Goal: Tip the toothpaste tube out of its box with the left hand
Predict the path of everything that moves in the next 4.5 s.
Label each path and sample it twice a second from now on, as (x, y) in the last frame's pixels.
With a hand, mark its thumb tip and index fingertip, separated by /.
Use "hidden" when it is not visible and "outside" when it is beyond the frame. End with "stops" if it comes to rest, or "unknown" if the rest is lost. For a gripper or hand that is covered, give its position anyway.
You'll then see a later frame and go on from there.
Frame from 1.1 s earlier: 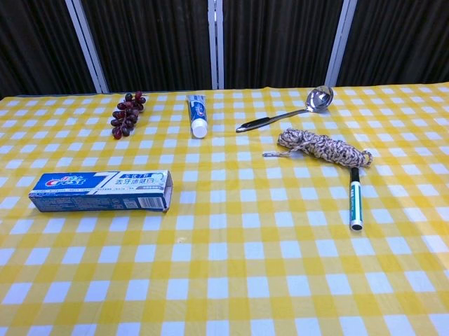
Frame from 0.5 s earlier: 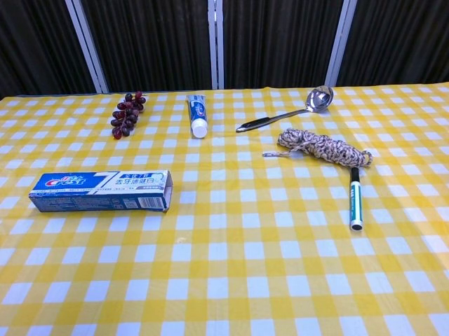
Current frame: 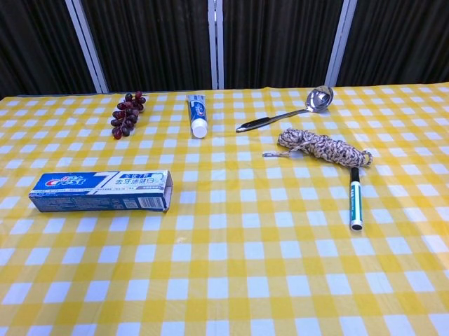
blue and white toothpaste box: (100, 191) (100, 191) (100, 191) (98, 193) (83, 150) (67, 63) (64, 0) (60, 7) (75, 61) (114, 171)
blue and white toothpaste tube: hidden hidden hidden hidden hidden hidden (133, 69) (161, 128) stops
left robot hand: outside (12, 192)/(53, 126) (60, 211)/(99, 153) (84, 209)/(105, 173) (77, 165)/(91, 134) (52, 81)/(69, 48) outside outside (37, 66)/(56, 21) (23, 145)/(55, 55)

